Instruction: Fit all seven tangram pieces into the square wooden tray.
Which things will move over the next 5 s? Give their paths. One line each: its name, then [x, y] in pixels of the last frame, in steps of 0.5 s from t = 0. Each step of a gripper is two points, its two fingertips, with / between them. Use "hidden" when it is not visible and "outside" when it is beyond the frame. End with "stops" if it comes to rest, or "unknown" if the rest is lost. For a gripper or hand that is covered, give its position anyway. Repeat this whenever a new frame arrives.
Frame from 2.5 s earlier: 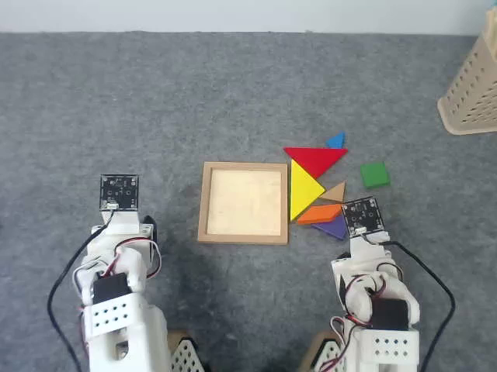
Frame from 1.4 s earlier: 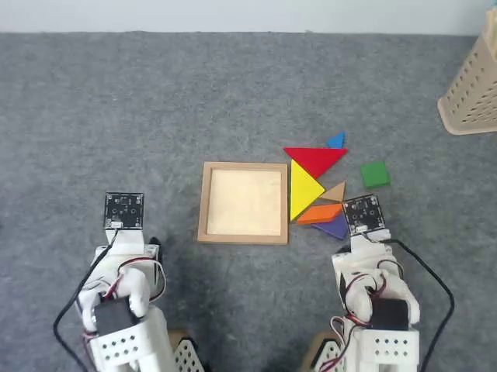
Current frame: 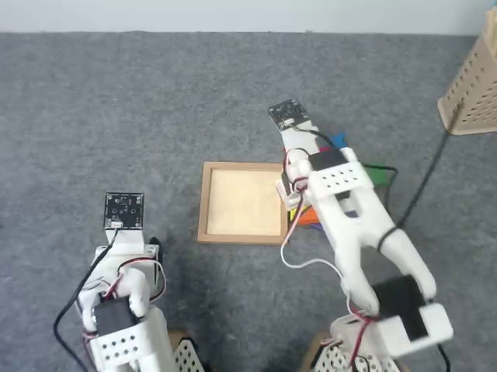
yellow large triangle: [303, 190] [303, 190] [310, 189] [311, 188] [311, 188] [318, 184] [324, 180] [330, 177] [335, 175] [339, 171] [312, 171]
orange parallelogram: [320, 214] [320, 214] [322, 214] [322, 214] [322, 215] [325, 215] [328, 215] stops
right gripper: [296, 172]/[315, 164] [293, 180]/[318, 171] [300, 181]/[326, 174] [300, 182]/[323, 174] [301, 181]/[323, 174] [308, 177]/[330, 170] [315, 173]/[337, 166] [322, 168]/[343, 163] [323, 171]/[345, 167] [326, 170]/[348, 167] [299, 173]/[320, 167]

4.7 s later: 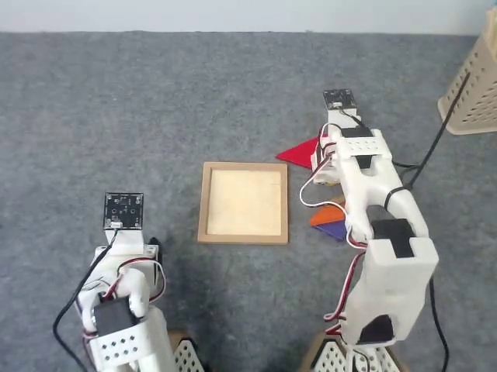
yellow large triangle: [340, 169] [293, 172] [245, 174] [248, 181] [260, 167] [250, 176] [249, 179] [249, 179] [250, 179] stops
right gripper: [327, 170]/[349, 167] [281, 176]/[301, 168] [235, 182]/[253, 169] [237, 181]/[256, 168] [257, 164]/[275, 153] [242, 175]/[260, 163] [239, 178]/[258, 166] [240, 179]/[259, 167] [243, 177]/[261, 165] [247, 172]/[264, 161] [251, 169]/[268, 160]

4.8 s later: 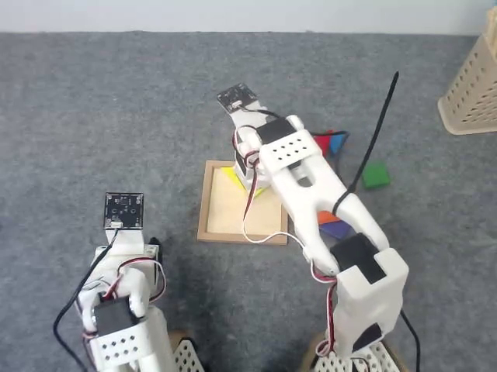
yellow large triangle: [253, 177] [252, 178] [246, 182] [249, 180] [249, 181] [249, 183] [250, 190] [251, 199] [250, 198] [243, 190] [237, 182]
red large triangle: [313, 151] [313, 151] [313, 151] [313, 152] [313, 157] [312, 162] [314, 173] [314, 184] stops
square wooden tray: [244, 202] [244, 202] [244, 202] [244, 203] [243, 204] [243, 205] [239, 211] [235, 219] [235, 217] [236, 210] [236, 204]
right gripper: [249, 169]/[266, 159] [253, 171]/[268, 162] [254, 172]/[268, 164] [264, 163]/[280, 157] [278, 161]/[298, 157] [292, 159]/[316, 157] [299, 165]/[326, 163] [298, 173]/[321, 168] [282, 185]/[299, 178] [276, 180]/[294, 174] [271, 176]/[288, 171]

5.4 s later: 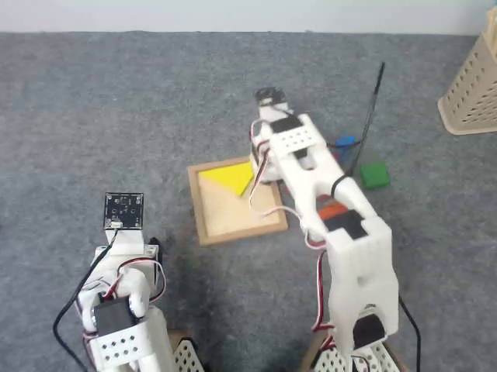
yellow large triangle: [232, 176] [247, 169] [256, 165] stops
red large triangle: [317, 181] [320, 180] [323, 180] [332, 182] [340, 180] [347, 173] [353, 165] [359, 157] [326, 163] [293, 170] [273, 177]
square wooden tray: [237, 198] [249, 191] [256, 187] stops
blue small triangle: [345, 146] hidden hidden hidden hidden hidden hidden hidden hidden hidden [355, 140]
right gripper: [267, 172]/[284, 168] [283, 166]/[305, 163] [301, 170]/[329, 167] [313, 183]/[347, 178] [325, 185]/[357, 182] [333, 180]/[362, 178] [339, 173]/[365, 172] [345, 167]/[369, 167] [313, 170]/[337, 168] [281, 173]/[304, 170] [264, 174]/[287, 170]

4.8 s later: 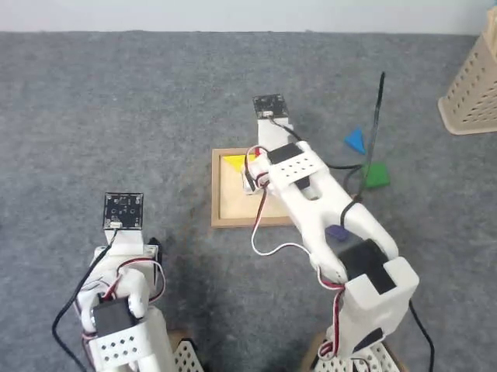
red large triangle: [273, 174] [273, 182] [273, 189] [274, 190] [277, 185] stops
right gripper: [262, 175]/[285, 171] [265, 172]/[290, 167] [268, 168]/[295, 163] [273, 167]/[297, 161] [278, 167]/[299, 161] [300, 176]/[318, 170] [347, 198]/[365, 193] [339, 198]/[358, 192] [343, 193]/[362, 187] [350, 187]/[369, 183] [338, 200]/[355, 192]

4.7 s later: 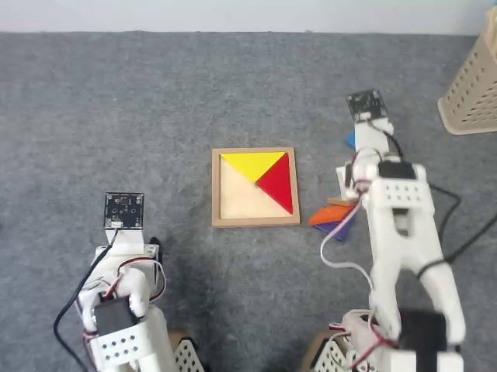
orange parallelogram: [331, 215] hidden [328, 205] [338, 200] [340, 190] [333, 177] [332, 181] [301, 183] [233, 187] [230, 184] [236, 182]
right gripper: [353, 184]/[372, 181] [328, 211]/[343, 199] [322, 215]/[335, 201] [333, 200]/[347, 191] [333, 184]/[350, 177] [325, 167]/[345, 161] [324, 174]/[340, 167] [292, 174]/[308, 167] [224, 187]/[238, 176] [221, 184]/[235, 173] [241, 169]/[257, 157]

